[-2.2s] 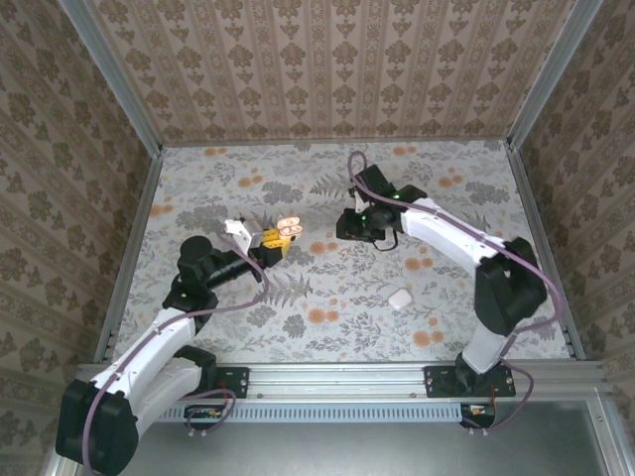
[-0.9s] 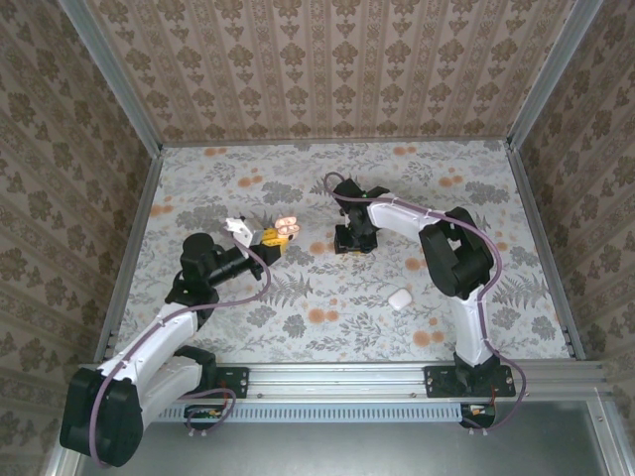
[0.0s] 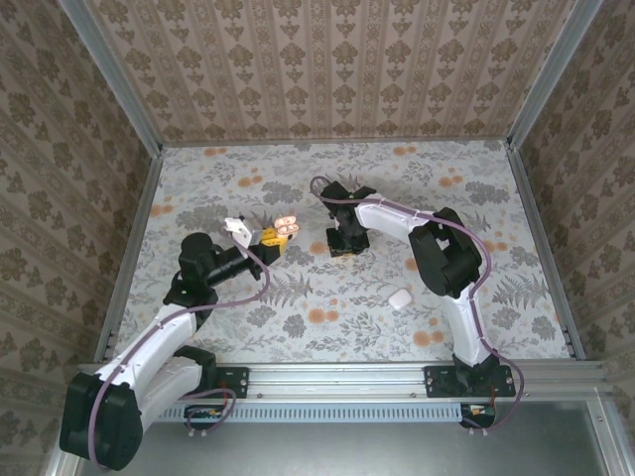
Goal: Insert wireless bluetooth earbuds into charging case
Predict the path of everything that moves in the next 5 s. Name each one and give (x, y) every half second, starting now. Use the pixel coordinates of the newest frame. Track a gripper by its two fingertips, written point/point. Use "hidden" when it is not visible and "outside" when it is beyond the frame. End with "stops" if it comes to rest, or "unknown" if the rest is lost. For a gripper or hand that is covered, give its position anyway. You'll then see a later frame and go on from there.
pink charging case: (287, 228) (286, 228) (288, 228) (292, 227) (296, 226) (299, 225) (301, 230) (301, 233) hidden hidden hidden
robot's left gripper: (282, 234)/(284, 237) (281, 234)/(283, 237) (282, 235)/(284, 238) (289, 233)/(291, 236) (295, 233)/(297, 236) (296, 231)/(298, 235) (298, 236)/(300, 240) stops
robot's right gripper: (336, 253)/(344, 252) (338, 253)/(344, 252) (344, 241)/(349, 240) (334, 217)/(338, 214) (317, 213)/(322, 208) (314, 222)/(318, 216) (314, 223)/(318, 217) (309, 226)/(312, 220) stops

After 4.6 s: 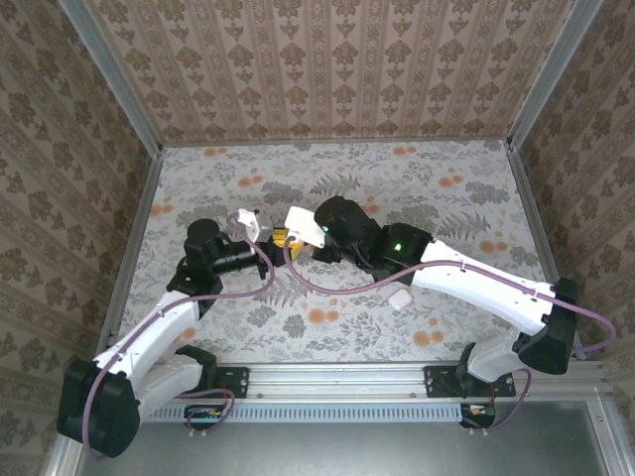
robot's right gripper: (309, 228)/(311, 221) (311, 227)/(313, 221) (312, 227)/(314, 221) (314, 227)/(317, 221) (312, 233)/(314, 225) (309, 241)/(315, 221) (334, 203)/(350, 187) (319, 196)/(329, 198) (305, 207)/(310, 209) (306, 208)/(310, 209) (312, 213)/(316, 213)

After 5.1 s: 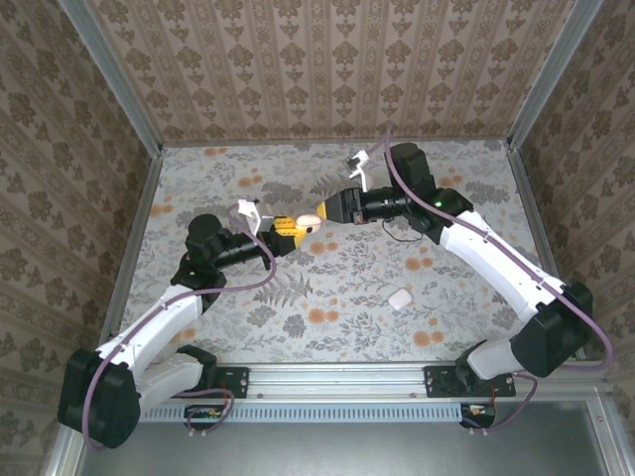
pink charging case: (309, 223) (300, 234) (292, 244) (289, 248) (285, 252) (283, 256) (283, 256) (283, 256) (283, 256) hidden hidden
white charging case: (400, 299) (400, 299) (400, 299) (400, 299) (400, 299) (400, 299) (400, 299) (395, 297) (372, 258) (360, 235) (356, 236)
robot's left gripper: (302, 226)/(304, 229) (291, 224)/(293, 226) (287, 247)/(290, 247) (281, 254)/(286, 254) (265, 249)/(280, 249) (258, 247)/(274, 247) (253, 245)/(270, 245) (252, 241)/(267, 241) (287, 228)/(301, 237) (331, 235)/(343, 250) (344, 229)/(353, 239)
robot's right gripper: (318, 210)/(324, 210) (366, 226)/(383, 229) (394, 265)/(414, 270) (395, 287)/(417, 291) (382, 289)/(407, 284) (384, 300)/(411, 289) (385, 305)/(408, 294) (382, 299)/(401, 294) (360, 249)/(378, 253) (349, 227)/(365, 234) (344, 229)/(360, 237)

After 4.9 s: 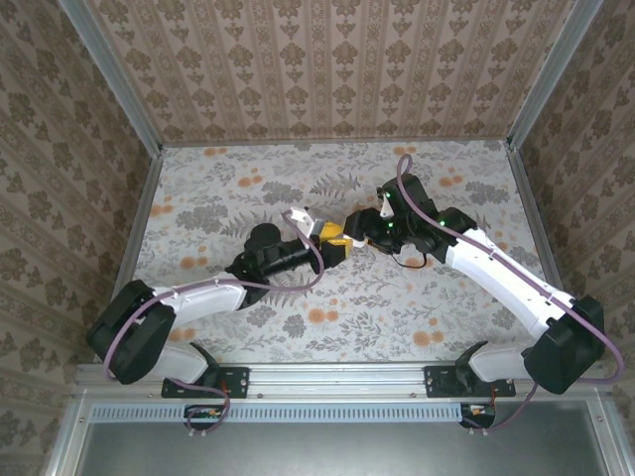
white charging case: (355, 237) (357, 232) (322, 211) (312, 206) (311, 204) (311, 206) (314, 213) (316, 216) (315, 217) (306, 218) (284, 218)
robot's left gripper: (343, 229)/(352, 240) (351, 228)/(353, 231) (315, 209)/(316, 211) (305, 208)/(305, 210) (305, 202)/(305, 204) (304, 202)/(305, 208) (299, 206)/(301, 218) (313, 215)/(314, 222) (314, 218)/(314, 219) (309, 227)/(309, 229) (276, 225)/(277, 227)
robot's right gripper: (344, 230)/(360, 237) (345, 223)/(361, 230) (351, 199)/(366, 201) (328, 200)/(333, 197) (316, 205)/(318, 201) (314, 206)/(315, 204) (319, 215)/(320, 212) (319, 217)/(321, 214) (321, 211)/(325, 206) (324, 203)/(332, 200) (326, 186)/(339, 186)

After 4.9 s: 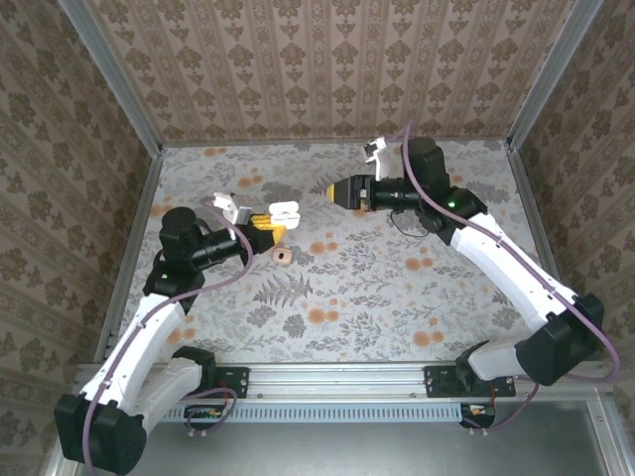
white charging case: (285, 216) (280, 227) (276, 235) (274, 234) (274, 233) (273, 232) (291, 235) (309, 236) (317, 232) stops
robot's left gripper: (281, 223)/(282, 225) (271, 233)/(272, 235) (271, 242)/(273, 244) (272, 240)/(273, 242) (270, 239)/(271, 241) (269, 239)/(271, 240) (289, 245)/(290, 247) (309, 241)/(309, 243) (313, 238)/(314, 240) stops
robot's right gripper: (328, 190)/(340, 189) (296, 196)/(310, 197) (272, 214)/(285, 213) (274, 214)/(287, 213) (279, 214)/(287, 212) (299, 225)/(303, 224) (342, 228)/(345, 226) (343, 205)/(347, 202) (323, 209)/(327, 206) (310, 218)/(313, 214) (307, 217)/(311, 213)

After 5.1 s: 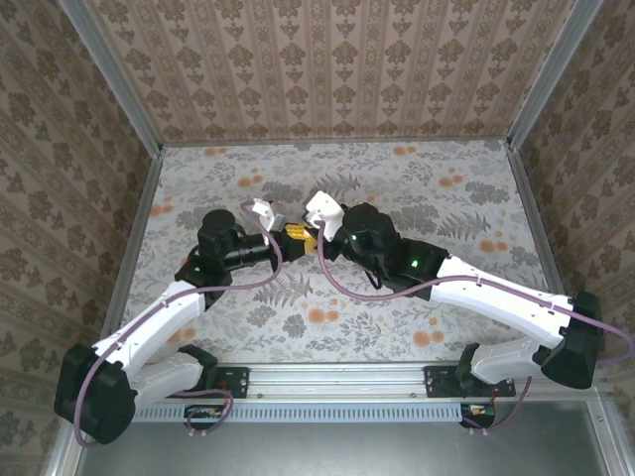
white charging case: (316, 229) (316, 229) (316, 229) (316, 229) (313, 234) (310, 238) (307, 243) (307, 244) (307, 242) (307, 237) (308, 229)
robot's left gripper: (314, 234)/(315, 236) (314, 235)/(315, 237) (314, 234)/(315, 236) (314, 234)/(315, 236) (311, 234)/(312, 236) (307, 242)/(308, 244) (302, 248)/(304, 250) (302, 249)/(303, 251) (302, 250)/(303, 252) (301, 250)/(303, 252) (306, 235)/(307, 237)
robot's right gripper: (307, 217)/(310, 213) (303, 216)/(306, 212) (302, 215)/(307, 210) (309, 214)/(325, 200) (347, 190)/(365, 187) (356, 249)/(370, 247) (349, 274)/(360, 272) (348, 270)/(358, 269) (350, 267)/(355, 267) (349, 250)/(351, 250) (332, 230)/(333, 231)

